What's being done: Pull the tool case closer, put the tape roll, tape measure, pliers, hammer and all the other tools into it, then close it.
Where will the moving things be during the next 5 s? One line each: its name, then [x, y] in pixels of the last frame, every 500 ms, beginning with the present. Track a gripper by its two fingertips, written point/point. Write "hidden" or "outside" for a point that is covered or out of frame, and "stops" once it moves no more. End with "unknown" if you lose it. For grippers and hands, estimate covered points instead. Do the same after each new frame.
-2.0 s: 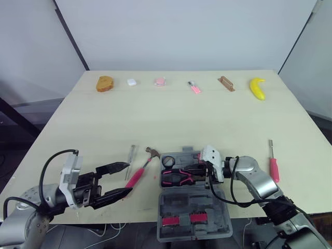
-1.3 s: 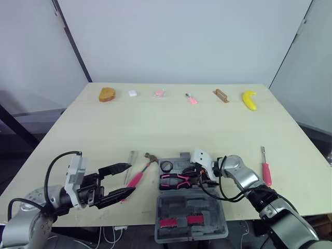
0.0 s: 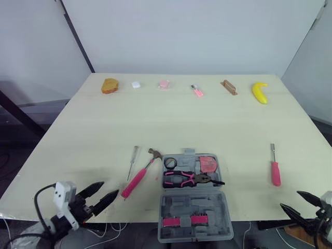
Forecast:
grey tool case: [193, 195] [193, 195] [193, 195] [193, 191] [195, 179] [194, 172] [192, 167] [192, 168] [191, 169] [191, 171] [191, 172]
pink and black pliers: [187, 179] [187, 179] [187, 179] [186, 175] [187, 164] [187, 158] [187, 154] [186, 154] [186, 155] stops
black tape roll: [170, 162] [170, 162] [170, 162] [170, 160] [172, 151] [172, 145] [172, 141] [172, 141] [171, 142] stops
pink tape measure: [208, 164] [208, 164] [208, 164] [207, 161] [207, 150] [206, 146] [206, 143] [206, 143] [205, 144] stops
left gripper: [104, 182]/[119, 190] [148, 178]/[149, 182] [155, 190]/[156, 192] [165, 186]/[166, 188] [168, 174]/[169, 176] [168, 168]/[169, 169] [167, 163]/[168, 164] [167, 163]/[168, 164] [166, 164]/[167, 165] [165, 166]/[166, 167] [165, 167]/[166, 168]
right gripper: [297, 191]/[280, 204] [234, 180]/[233, 185] [232, 190]/[231, 191] [218, 184]/[217, 186] [217, 171]/[217, 173] [216, 166]/[215, 168] [215, 162]/[214, 164] [214, 163]/[214, 164] [214, 164]/[213, 165] stops

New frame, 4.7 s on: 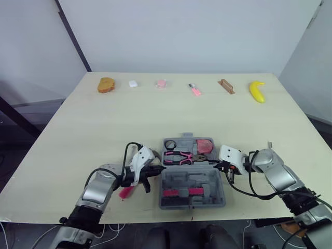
clear tester screwdriver: [132, 161] [132, 161] [132, 161] [132, 161] [132, 161] [132, 161] [132, 161] [132, 161] [130, 163] [124, 168] [117, 175]
left gripper: [165, 167]/[166, 168] [165, 167]/[167, 168] [154, 165]/[155, 167] [109, 179]/[119, 184] [115, 171]/[127, 177] [121, 162]/[134, 171] [123, 154]/[140, 161] [123, 154]/[142, 155] [127, 158]/[137, 158] [125, 158]/[127, 163] [119, 154]/[119, 167]
right gripper: [214, 166]/[213, 167] [214, 166]/[214, 168] [234, 161]/[234, 163] [274, 174]/[266, 185] [263, 164]/[255, 179] [251, 154]/[244, 173] [238, 145]/[233, 169] [231, 143]/[227, 168] [230, 143]/[225, 169] [225, 144]/[221, 171] [220, 145]/[217, 174]

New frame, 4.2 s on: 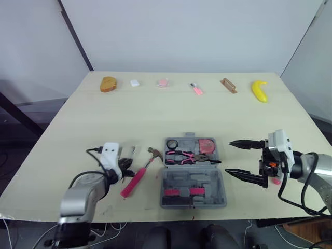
clear tester screwdriver: [128, 163] [121, 171] [114, 178] [106, 185] [106, 185] [106, 185] [105, 185] [107, 184] [94, 182] [113, 173] [119, 170]
left gripper: [129, 160]/[132, 161] [123, 156]/[124, 165] [117, 153]/[116, 169] [111, 149]/[108, 173] [112, 151]/[108, 172] [113, 154]/[108, 172] [109, 158]/[107, 170] [102, 174]/[103, 177] [88, 183]/[89, 185] [115, 175]/[116, 177] [120, 168]/[125, 170]
right gripper: [229, 143]/[224, 170] [223, 144]/[220, 172] [218, 145]/[215, 174] [212, 146]/[211, 177] [213, 147]/[212, 178] [213, 148]/[213, 180] [213, 149]/[214, 181] [213, 149]/[214, 180] [214, 148]/[215, 179] [212, 153]/[214, 186] [211, 158]/[213, 190]

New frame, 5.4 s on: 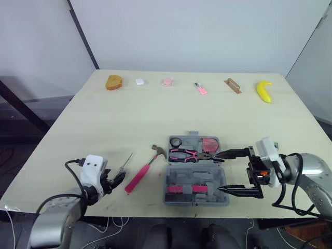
clear tester screwdriver: [121, 169] [121, 169] [116, 174] [114, 173] [114, 172] [129, 170] [169, 168] [184, 171] [185, 171] [187, 170] [188, 170]
left gripper: [110, 170]/[126, 173] [119, 164]/[129, 165] [119, 169]/[122, 170] [111, 173]/[121, 177] [112, 173]/[119, 176] [131, 166]/[134, 168] [170, 167]/[172, 170] [183, 171]/[185, 174] [184, 171]/[186, 174] [185, 169]/[187, 173] [187, 169]/[188, 173]
right gripper: [213, 156]/[216, 188] [215, 154]/[218, 186] [215, 152]/[216, 184] [215, 153]/[216, 185] [214, 154]/[215, 186] [220, 154]/[221, 186] [236, 158]/[235, 188] [250, 157]/[247, 186] [252, 158]/[248, 188] stops

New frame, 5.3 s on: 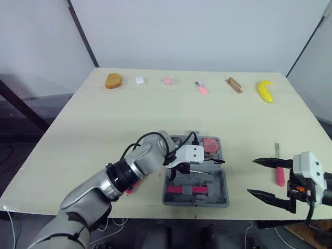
left gripper: [188, 170]/[189, 173] [188, 161]/[189, 170] [190, 164]/[191, 166] [189, 168]/[190, 170] [187, 167]/[188, 169] [178, 151]/[179, 154] [156, 159]/[162, 164] [134, 167]/[145, 175] [119, 173]/[133, 182] [131, 167]/[142, 174] [143, 160]/[151, 165]
right gripper: [252, 161]/[247, 190] [251, 161]/[245, 190] [249, 163]/[243, 192] [247, 163]/[242, 192] [243, 161]/[237, 189] [240, 147]/[229, 168] [254, 157]/[243, 178] [269, 167]/[258, 188] [277, 174]/[267, 195] [261, 164]/[253, 189] [246, 155]/[240, 182]

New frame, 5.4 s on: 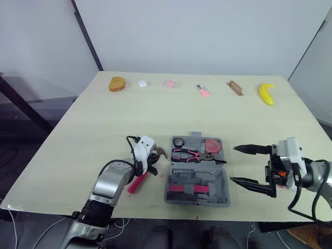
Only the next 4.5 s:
pink-handled hammer: [146, 170] [142, 166] [161, 155] [175, 162] [188, 174] [194, 180] [196, 181] stops
left gripper: [153, 156]/[158, 158] [155, 150]/[157, 153] [180, 147]/[182, 150] [196, 159]/[197, 161] [207, 174]/[208, 177] [212, 180]/[213, 184] [213, 180]/[214, 184] [212, 179]/[213, 183] [207, 178]/[208, 181] [203, 176]/[204, 179]
right gripper: [233, 148]/[229, 177] [233, 149]/[229, 178] [244, 155]/[239, 183] [254, 160]/[249, 189] [263, 165]/[258, 194] [269, 166]/[265, 196] [271, 166]/[268, 195] [270, 164]/[267, 193] [269, 162]/[266, 191] [268, 160]/[264, 188]

